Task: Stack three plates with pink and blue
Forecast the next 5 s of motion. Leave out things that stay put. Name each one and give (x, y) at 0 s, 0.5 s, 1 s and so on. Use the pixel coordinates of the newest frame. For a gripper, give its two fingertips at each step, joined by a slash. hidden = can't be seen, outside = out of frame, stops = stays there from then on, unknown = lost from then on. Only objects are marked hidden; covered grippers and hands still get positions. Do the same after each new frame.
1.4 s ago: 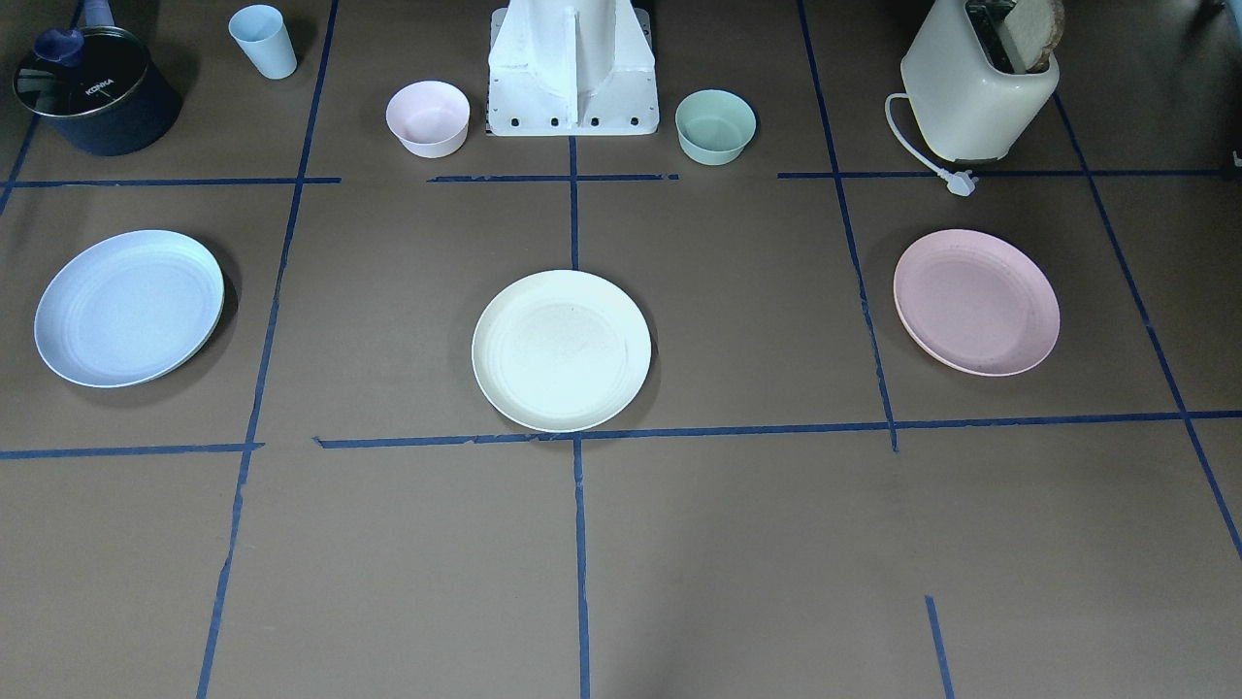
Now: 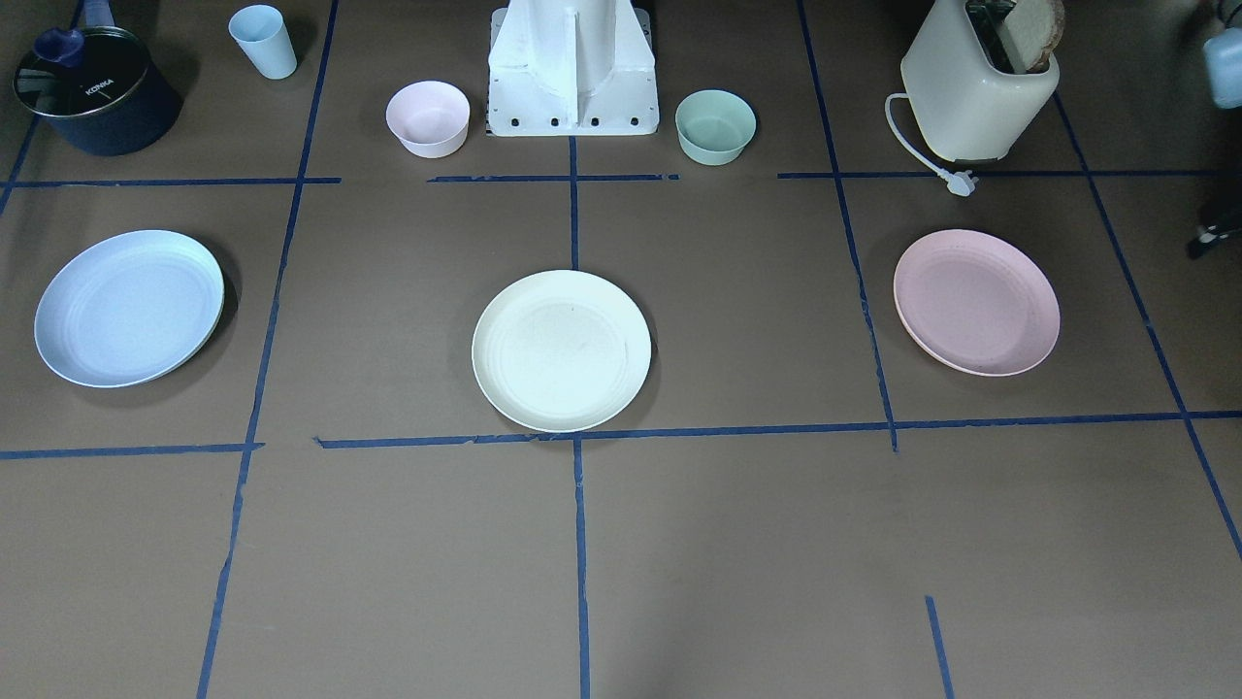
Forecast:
pink plate: (976, 303) (976, 303) (976, 303) (965, 304) (926, 310) (774, 334) (645, 353) (607, 351) (570, 348) (559, 348) (559, 348)
robot's left gripper: outside/(1194, 254) (1139, 315)/(1078, 311) (1095, 320)/(1041, 318) (1048, 310)/(1024, 308) (1005, 302)/(1003, 301) (873, 319)/(871, 319) (704, 325)/(702, 326) (635, 313)/(631, 313) (742, 318)/(694, 318) (1019, 304)/(945, 289) outside/(1177, 205)

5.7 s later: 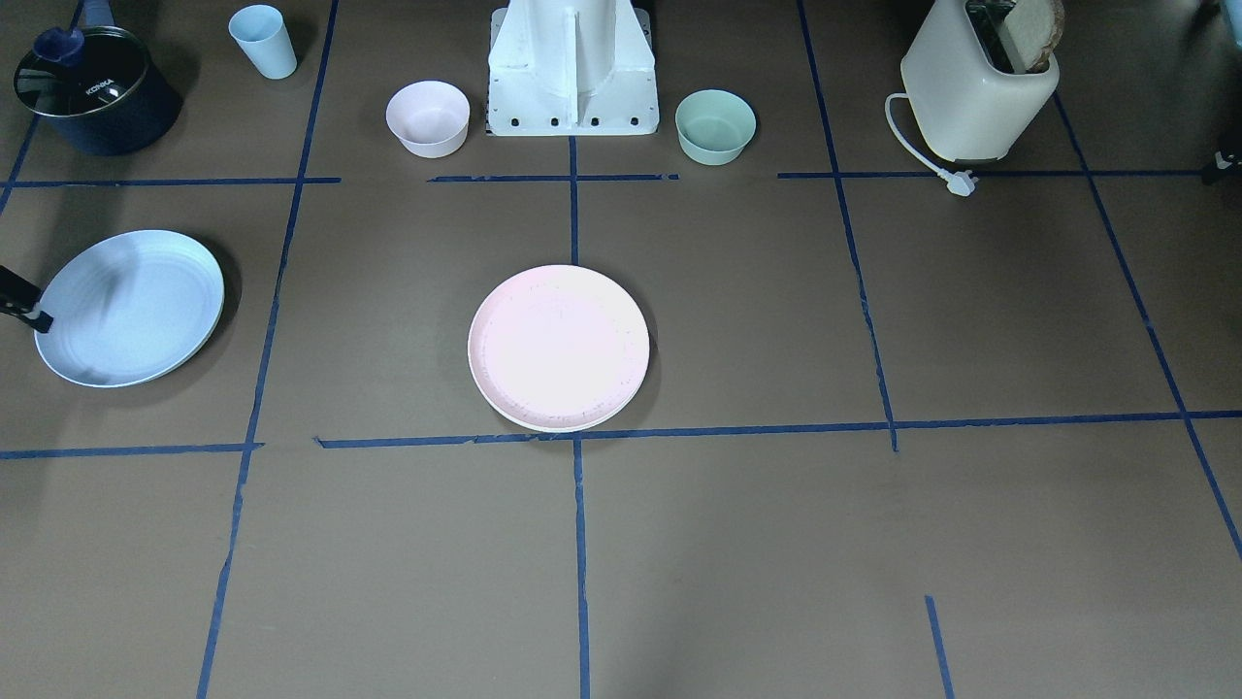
light blue plate: (130, 309) (130, 309) (155, 309) (196, 310) (348, 325) (493, 327) (549, 325) (554, 335) (559, 345) stops
robot's left gripper: outside/(1202, 180) outside/(1202, 180) outside/(1202, 179) outside/(1202, 179) outside/(1201, 179) outside/(1201, 180) outside/(1201, 180) outside/(1202, 181) outside/(1209, 192) outside/(1228, 199) outside/(1240, 189)
robot's right gripper: (47, 329)/outside (89, 318)/(33, 322) (70, 311)/(62, 312) (100, 301)/(97, 301) (248, 322)/(245, 322) (437, 306)/(434, 306) (477, 301)/(474, 300) (484, 318)/(439, 309) (299, 368)/(222, 364) outside outside

